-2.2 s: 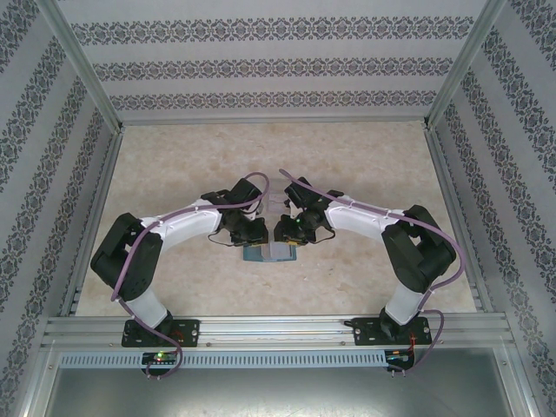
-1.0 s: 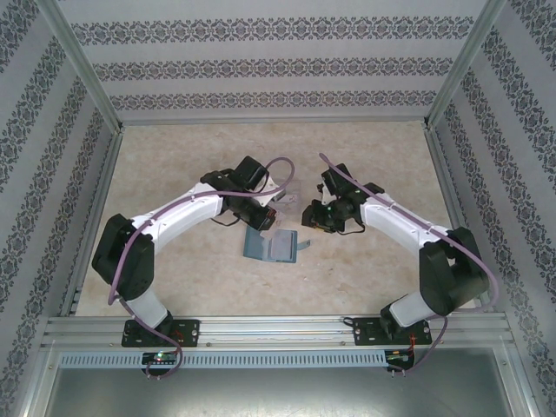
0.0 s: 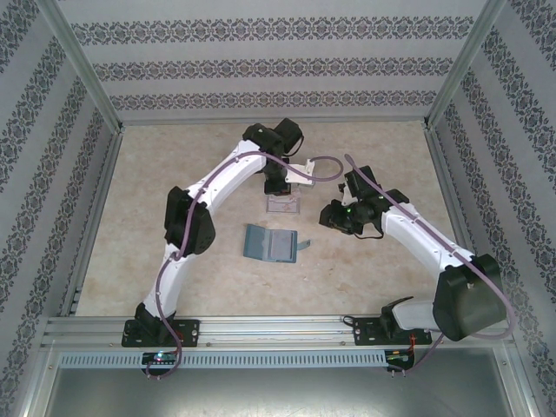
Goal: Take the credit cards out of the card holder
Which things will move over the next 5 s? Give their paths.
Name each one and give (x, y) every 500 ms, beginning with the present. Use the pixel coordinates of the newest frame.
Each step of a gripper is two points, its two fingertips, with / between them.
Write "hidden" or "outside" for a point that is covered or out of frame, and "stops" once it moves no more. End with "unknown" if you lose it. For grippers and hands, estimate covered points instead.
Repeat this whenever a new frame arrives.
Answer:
robot's left gripper: (284, 193)/(284, 193) (282, 193)/(282, 193) (281, 199)/(281, 199) (283, 187)/(283, 195) (285, 180)/(285, 189) (285, 180)/(285, 190) (284, 181)/(285, 191) (283, 180)/(284, 192) (278, 171)/(281, 182) (261, 180)/(269, 189) (248, 186)/(263, 189)
robot's right gripper: (322, 222)/(331, 226) (328, 224)/(336, 228) (330, 227)/(338, 230) (330, 227)/(338, 230) (330, 227)/(338, 230) (330, 227)/(338, 231) (330, 227)/(338, 230) (330, 226)/(338, 230) (329, 226)/(337, 230) (311, 229)/(320, 232) (295, 231)/(304, 234)

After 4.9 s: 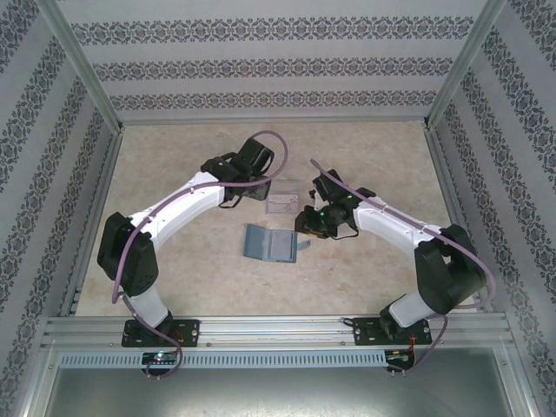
robot's left gripper: (247, 182)/(262, 187) (245, 204)/(259, 205) (267, 226)/(276, 226) (283, 243)/(286, 243) (289, 247)/(292, 247) (285, 247)/(289, 246) (268, 243)/(278, 244) (256, 240)/(269, 241) (258, 237)/(263, 237) (254, 245)/(254, 245) (248, 244)/(253, 245)
robot's right gripper: (297, 230)/(306, 233) (294, 235)/(302, 238) (297, 240)/(304, 242) (302, 245)/(306, 246) stops

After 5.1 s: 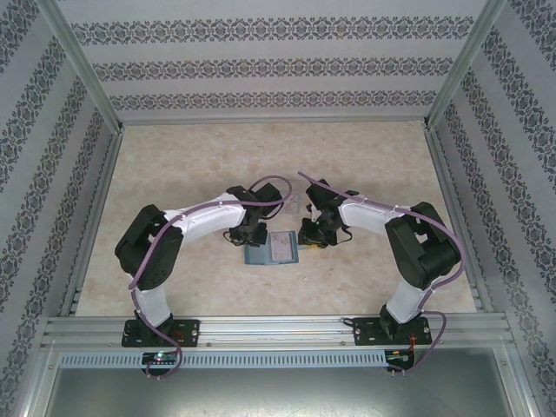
robot's left gripper: (247, 242)/(252, 243) (255, 237)/(262, 238) (273, 241)/(275, 241) (268, 249)/(270, 249) (269, 249)/(270, 249) (269, 245)/(272, 245) (274, 241)/(276, 241) (274, 244)/(276, 244) stops
robot's right gripper: (303, 244)/(309, 245) (304, 243)/(310, 244) (296, 240)/(303, 241) (288, 239)/(294, 241) (286, 239)/(292, 241) (286, 241)/(292, 243) (286, 241)/(292, 242) stops

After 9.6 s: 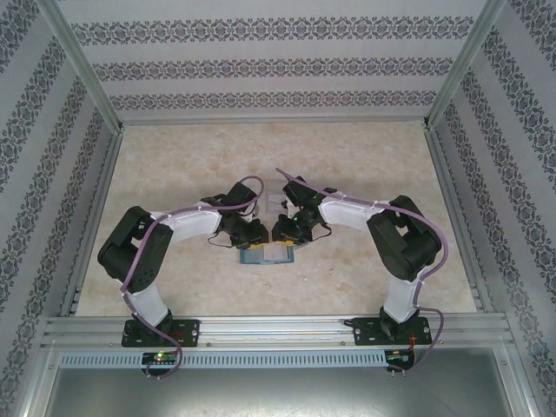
pale pink credit card: (274, 246) (273, 245) (274, 244) (269, 245) (264, 246) (258, 247) (260, 247) (261, 241) (261, 229) (268, 211) (280, 193)
robot's left gripper: (261, 244)/(266, 243) (264, 244)/(268, 242) (266, 242)/(268, 241) (259, 242)/(261, 242) (251, 241)/(253, 240) (253, 243)/(257, 242) (258, 243)/(259, 243) (259, 236)/(259, 236) (260, 225)/(260, 225) (270, 206)/(270, 206) (278, 189)/(278, 189)
robot's right gripper: (275, 241)/(283, 243) (275, 241)/(282, 243) (275, 241)/(282, 243) (276, 240)/(283, 242) (276, 240)/(283, 242) (276, 240)/(283, 242) (276, 240)/(283, 242) (283, 234)/(290, 236) (299, 228)/(306, 231) (312, 227)/(319, 230) (324, 226)/(332, 229)

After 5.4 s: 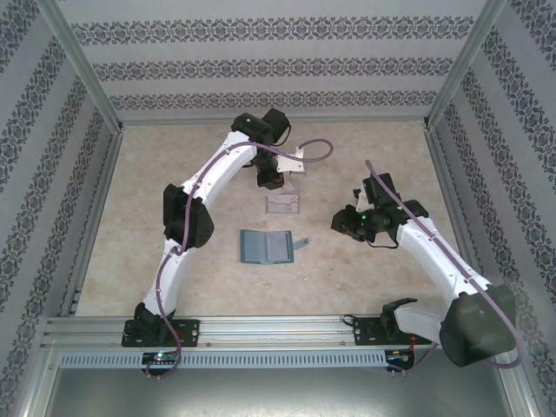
pale pink credit card: (284, 186) (284, 189) (284, 195) (283, 199) (283, 202) stops
robot's left gripper: (277, 187)/(277, 187) (277, 190)/(277, 190) (281, 192)/(281, 192) (285, 197)/(285, 197) (283, 198)/(283, 198) (282, 201)/(282, 202) (282, 190)/(282, 197) (279, 181)/(281, 185) (256, 190)/(264, 195) (248, 195)/(257, 197) (257, 210)/(265, 211)
robot's right gripper: (333, 227)/(341, 231) (339, 233)/(346, 237) (341, 234)/(348, 239) (341, 234)/(349, 239) (342, 234)/(350, 239) (342, 235)/(350, 239) (341, 234)/(348, 238) (330, 232)/(337, 235) (307, 226)/(314, 229) (289, 232)/(296, 234) (295, 243)/(302, 245)

